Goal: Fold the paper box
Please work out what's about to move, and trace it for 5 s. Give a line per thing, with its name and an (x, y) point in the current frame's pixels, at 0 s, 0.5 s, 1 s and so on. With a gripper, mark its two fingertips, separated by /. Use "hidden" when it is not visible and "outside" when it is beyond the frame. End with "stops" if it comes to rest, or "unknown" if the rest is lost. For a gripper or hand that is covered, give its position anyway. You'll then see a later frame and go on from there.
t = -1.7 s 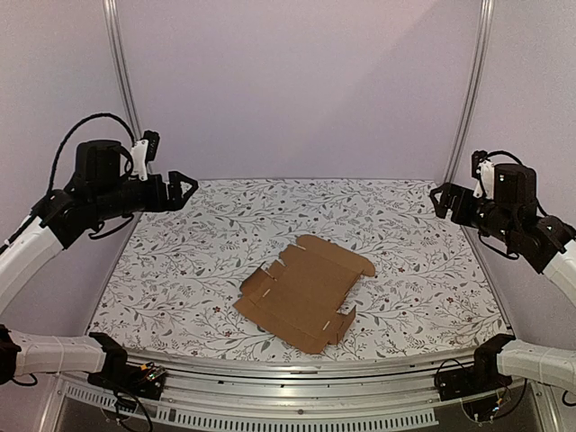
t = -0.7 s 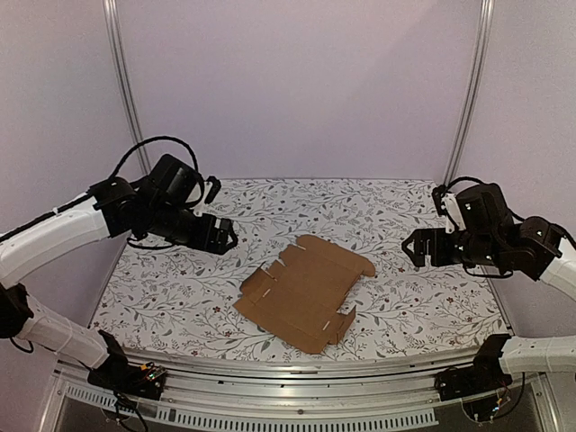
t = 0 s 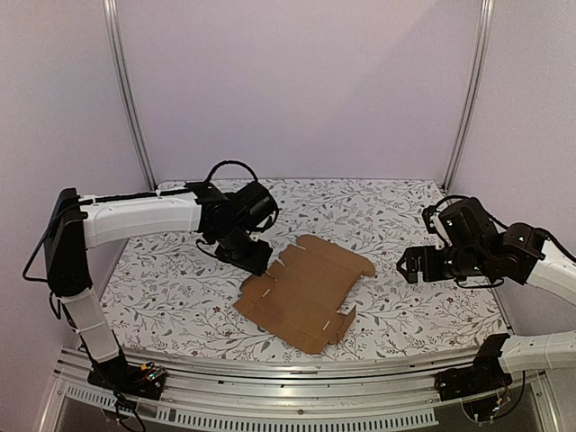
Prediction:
brown cardboard box blank: (303, 292) (304, 288) (304, 285) (295, 273) (295, 261) (296, 251) (298, 252) (299, 253) (303, 256) (310, 253) (312, 240)
robot's left gripper: (242, 262)/(265, 271) (246, 271)/(259, 277) (251, 273)/(251, 274) (238, 277)/(238, 277) (241, 276)/(241, 275) (246, 271)/(246, 270) (250, 268)/(251, 267) (251, 275)/(251, 274) (252, 281)/(252, 280) (244, 286)/(254, 267) (216, 224)/(242, 208)
robot's right gripper: (398, 266)/(432, 263) (393, 272)/(427, 270) (388, 275)/(422, 271) (370, 264)/(402, 263) (357, 267)/(387, 275) (343, 266)/(365, 283) (331, 266)/(343, 285) (327, 267)/(335, 283) (331, 272)/(333, 277) (337, 266)/(337, 266) (336, 239)/(336, 239)

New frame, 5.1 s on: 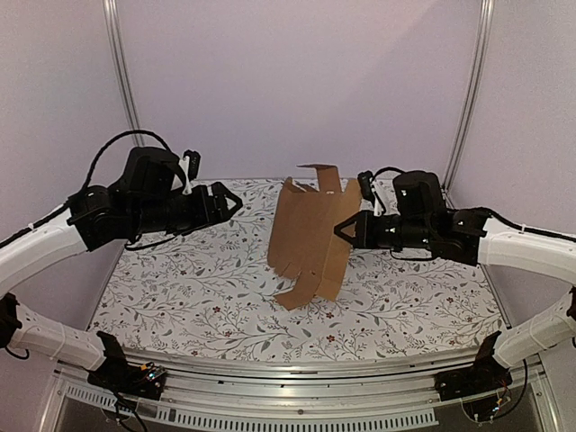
brown cardboard box blank: (312, 236) (311, 240) (333, 266) (327, 273) (322, 280) (319, 283) (318, 285) (319, 288) (317, 288) (317, 288) (320, 282)
robot's left gripper: (211, 214)/(240, 203) (201, 190)/(232, 192) (227, 195)/(256, 220) (256, 200)/(282, 241) (272, 201)/(288, 225) (282, 215)/(283, 216) (269, 228)/(270, 229) (247, 235)/(248, 236) (241, 239)/(242, 239) (241, 238)/(241, 239) (225, 224)/(244, 237)
robot's right gripper: (336, 231)/(336, 231) (348, 208)/(348, 208) (361, 243)/(361, 243) (354, 252)/(354, 252) (350, 256)/(350, 256) (348, 258)/(349, 257) (350, 259)/(358, 248) (346, 259)/(353, 248) (347, 253)/(352, 243) (350, 250)/(350, 250) (354, 242)/(354, 242)

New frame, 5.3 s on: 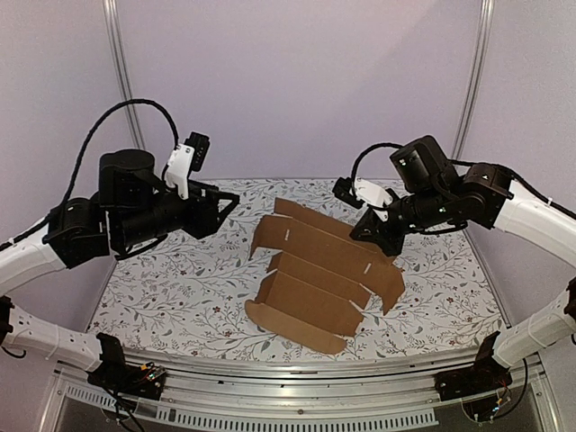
brown cardboard box blank: (321, 276) (316, 275) (315, 264) (314, 250) (310, 246) (308, 241) (309, 237) (310, 240) (311, 247) (312, 274) (315, 295)
robot's left gripper: (218, 191)/(238, 199) (239, 182)/(244, 183) (258, 190)/(259, 190) (271, 194)/(271, 194) (283, 195)/(284, 195) (287, 190)/(287, 190) (284, 187)/(285, 187) (248, 176)/(252, 176) (220, 211)/(225, 211) (208, 234)/(214, 235) (218, 245)/(223, 246)
robot's right gripper: (352, 236)/(352, 236) (343, 237)/(343, 237) (342, 223)/(342, 223) (341, 220)/(341, 220) (338, 216)/(338, 216) (332, 220)/(332, 220) (335, 217)/(335, 217) (342, 201)/(342, 201) (339, 215)/(339, 215) (340, 230)/(340, 230) (336, 250)/(336, 250)

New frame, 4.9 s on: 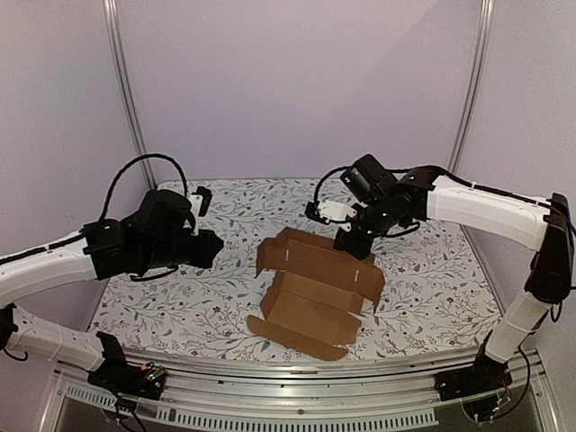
brown cardboard box blank: (315, 293) (316, 303) (317, 304) (318, 306) (319, 309) (320, 311) (322, 314) (323, 316) (325, 318) stops
robot's left gripper: (218, 244)/(222, 244) (229, 259)/(233, 260) (247, 263)/(249, 263) (270, 263)/(271, 263) (273, 266)/(274, 266) (276, 271)/(276, 271) (279, 275)/(280, 275) (285, 281)/(285, 281) (287, 285)/(288, 285) (274, 268)/(275, 269) (277, 271)/(278, 271)
robot's right gripper: (336, 247)/(336, 247) (338, 257)/(338, 257) (342, 257)/(342, 257) (341, 263)/(341, 263) (343, 267)/(343, 267) (343, 271)/(343, 271) (346, 274)/(346, 274) (348, 275)/(348, 275) (349, 277)/(349, 277) stops

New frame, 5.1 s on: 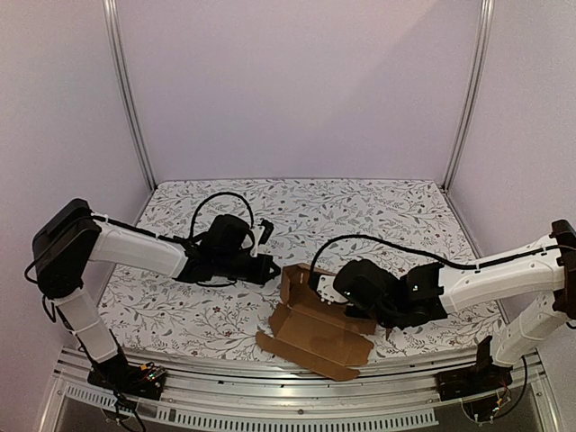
brown cardboard box blank: (324, 321) (326, 323) (327, 329) (327, 337) (326, 332) (325, 325) (324, 325) (324, 324) (325, 322) (327, 319) (330, 317)
robot's left gripper: (278, 271)/(279, 271) (286, 281)/(286, 281) (292, 288)/(293, 288) (290, 295)/(290, 295) (285, 299)/(285, 300) (283, 297)/(283, 297) (272, 285)/(276, 287) (267, 286)/(277, 292) (272, 288)/(284, 296) (279, 285)/(290, 292) (286, 285)/(294, 290)
robot's right gripper: (348, 280)/(348, 280) (350, 282)/(350, 282) (352, 285)/(352, 285) (352, 295)/(352, 295) (350, 291)/(350, 291) (341, 290)/(341, 290) stops

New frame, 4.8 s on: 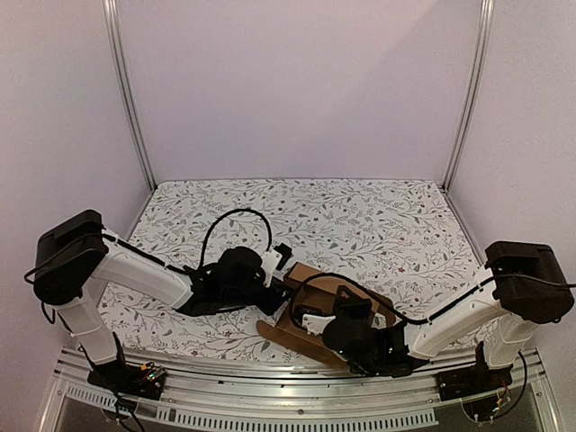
robot's left gripper: (285, 285)/(293, 290) (289, 284)/(297, 289) (291, 282)/(301, 288) (294, 279)/(302, 284) (298, 275)/(300, 276) (298, 273)/(299, 274) (305, 271)/(307, 272) (315, 275)/(316, 277) (316, 276)/(318, 278) (311, 279)/(315, 283) (311, 279)/(317, 284)
robot's right gripper: (339, 288)/(339, 288) (341, 290)/(341, 290) (342, 290)/(342, 290) (343, 289)/(343, 289) (340, 290)/(340, 290) (316, 298)/(326, 276) (321, 274)/(334, 256) (335, 262)/(335, 262) (323, 265)/(323, 265) (321, 270)/(321, 270) (320, 271)/(320, 271)

